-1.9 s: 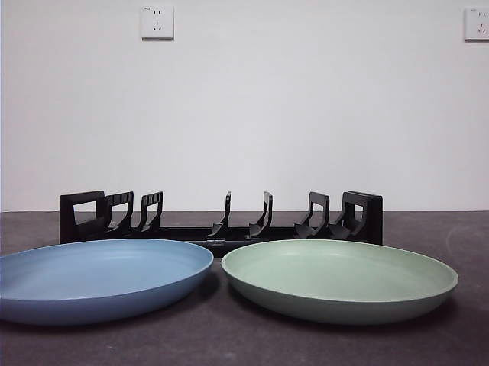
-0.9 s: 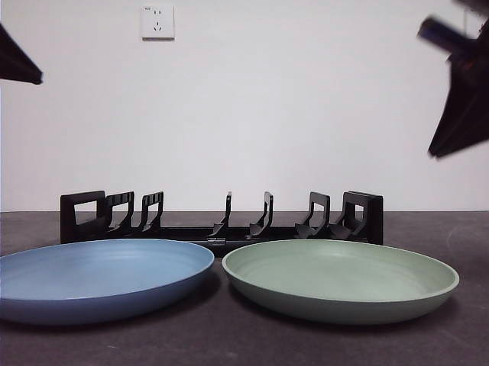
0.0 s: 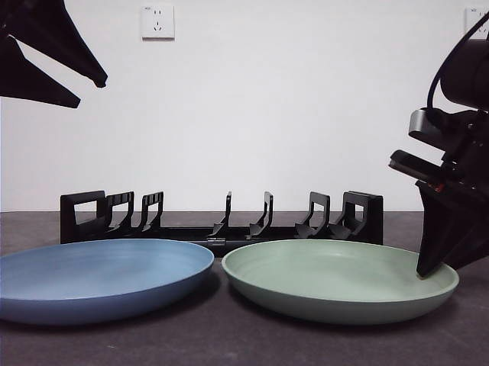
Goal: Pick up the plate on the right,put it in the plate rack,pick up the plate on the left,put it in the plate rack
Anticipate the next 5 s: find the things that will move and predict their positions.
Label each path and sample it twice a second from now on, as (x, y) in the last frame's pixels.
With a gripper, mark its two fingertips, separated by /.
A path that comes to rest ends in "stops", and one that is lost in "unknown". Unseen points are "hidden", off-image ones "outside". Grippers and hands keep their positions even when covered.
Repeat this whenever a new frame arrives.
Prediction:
green plate: (341, 281) (340, 270) (341, 206) (326, 158) (332, 164) (333, 172) (332, 175) (330, 172) (302, 168) (212, 59) (161, 87)
left gripper: (103, 82)/(77, 104) (117, 73)/(95, 94) (175, 52)/(161, 70) (229, 113)/(222, 130) (262, 141)/(260, 169) (279, 155)/(272, 171) (283, 168)/(275, 184) (284, 177)/(279, 199) (282, 168)/(278, 187) outside outside
right gripper: (421, 274)/(436, 278) (422, 261)/(435, 266) (424, 199)/(437, 204) (411, 151)/(426, 159) (416, 155)/(431, 163) (416, 163)/(432, 168) (415, 163)/(431, 166) (413, 155)/(428, 157) (403, 118)/(426, 133) (429, 14)/(472, 43) (434, 1)/(480, 31)

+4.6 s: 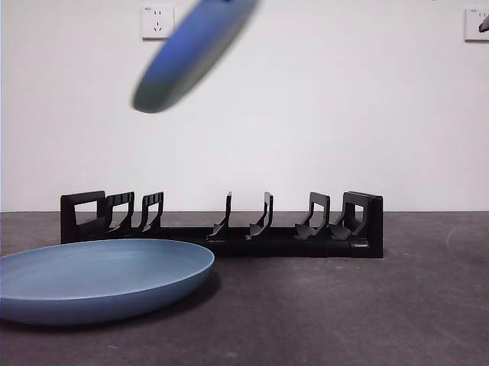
green plate: (200, 40) (155, 95) (146, 123) (143, 149) (139, 172) stops
blue plate: (93, 281) (93, 281) (93, 281) (93, 281) (93, 281) (93, 281) (93, 281) (92, 267) (140, 198) (217, 115) (271, 111)
left gripper: outside (145, 54)/(141, 59) (151, 63)/(144, 67) (153, 90)/(145, 94) (150, 112)/(134, 130) outside outside outside outside (207, 71)/(192, 93) (295, 90)/(287, 121)
right gripper: (434, 0)/(480, 29) (433, 2)/(480, 32) (434, 3)/(480, 33) (434, 3)/(481, 33) (415, 1)/(455, 39) (273, 136)/(313, 170) (201, 242)/(239, 266) (203, 264)/(224, 273) (256, 206)/(268, 209) (328, 113)/(343, 119) (351, 67)/(379, 75)

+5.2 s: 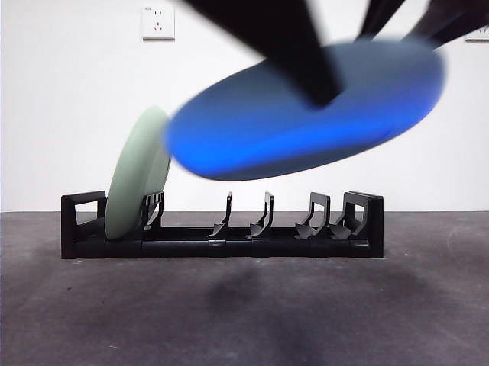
blue plate: (306, 110) (308, 51) (262, 66) (262, 135) (258, 174) (264, 180) stops
left gripper: (335, 76)/(327, 103) outside outside (276, 73)/(265, 77) (277, 104)/(263, 113) (296, 70)/(269, 100) outside outside outside outside outside
right gripper: (360, 40)/(397, 50) outside outside outside (443, 0)/(475, 6) (437, 2)/(467, 8) (432, 5)/(436, 10) outside outside outside outside

